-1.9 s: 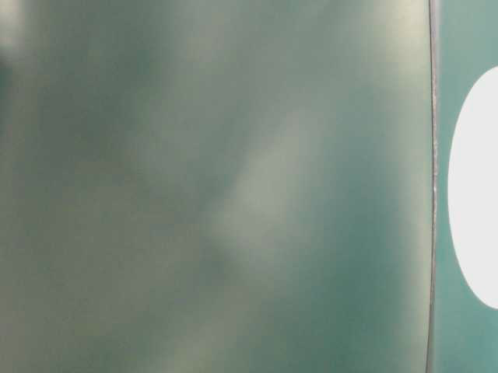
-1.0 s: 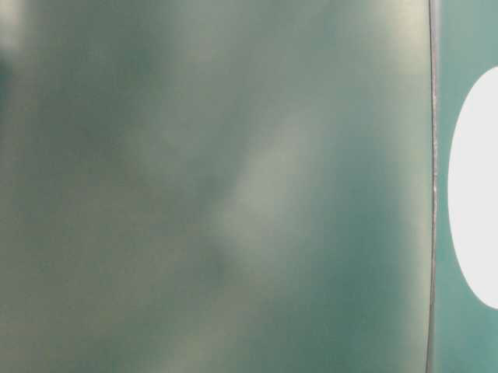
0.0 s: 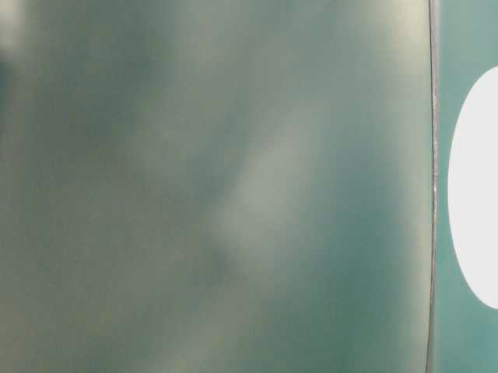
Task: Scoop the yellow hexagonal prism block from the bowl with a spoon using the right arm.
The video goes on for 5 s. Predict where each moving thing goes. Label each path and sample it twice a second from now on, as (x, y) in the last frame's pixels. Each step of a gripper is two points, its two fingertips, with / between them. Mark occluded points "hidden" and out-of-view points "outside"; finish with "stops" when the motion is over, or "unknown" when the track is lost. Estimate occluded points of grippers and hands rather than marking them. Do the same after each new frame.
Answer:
red plastic spoon: hidden hidden hidden hidden hidden hidden hidden hidden hidden (493, 45) (414, 48)

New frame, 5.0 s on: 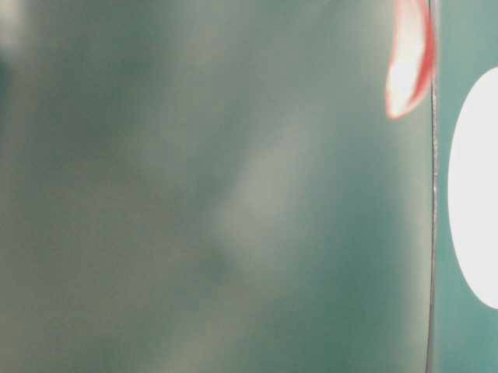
red plastic spoon: (412, 48) (375, 56) (354, 70) (366, 80) (394, 97) (412, 114) (432, 119) (463, 113) (473, 109) (483, 106) (492, 108)
robot's right gripper: outside outside outside/(320, 4) outside/(312, 23) (333, 47)/(339, 56) (351, 68)/(356, 73) (373, 74)/(377, 76) (411, 74)/(411, 73) (444, 72)/(440, 70) (465, 80)/(458, 76) (470, 109)/(463, 102)

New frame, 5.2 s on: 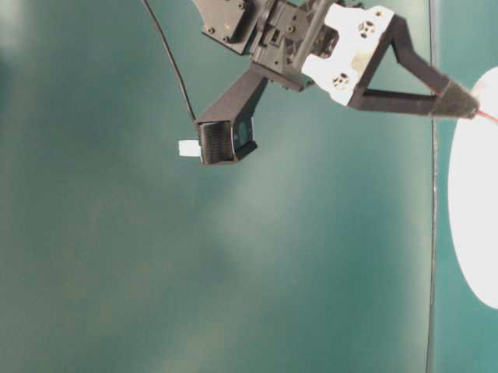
red plastic spoon: (491, 118) (488, 155) (484, 171) (478, 130) (471, 90) (476, 77) (478, 80) (483, 99) (486, 121) (486, 141) (485, 160)
robot's right gripper: (465, 122)/(457, 114) (452, 145)/(446, 134) (443, 155)/(438, 143) (367, 99)/(372, 95) (404, 54)/(409, 49) (420, 56)/(422, 50) (430, 69)/(431, 60) (453, 77)/(450, 68) (452, 123)/(447, 110) (450, 152)/(446, 136) (443, 171)/(440, 154)

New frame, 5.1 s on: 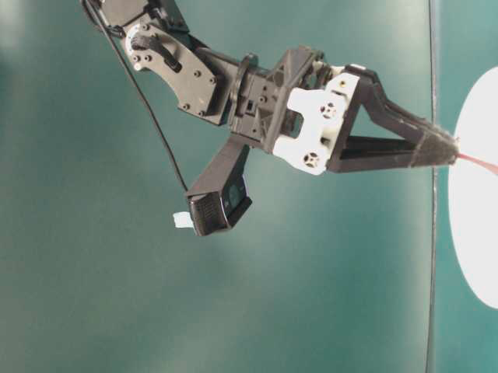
red plastic spoon: (485, 165) (486, 176) (486, 190) (487, 179) (485, 175) (462, 192) (417, 196) (358, 196) (329, 183) (311, 176) (311, 176)
yellow hexagonal block: hidden hidden hidden hidden hidden (466, 239) (415, 242) (351, 241) (323, 220) (306, 207) (306, 207)
robot's right gripper: (445, 171)/(442, 154) (438, 194)/(436, 175) (443, 193)/(440, 174) (459, 168)/(454, 152) (452, 152)/(448, 140) (415, 147)/(415, 137) (386, 142)/(386, 136) (318, 136)/(325, 133) (275, 113)/(285, 114) stops

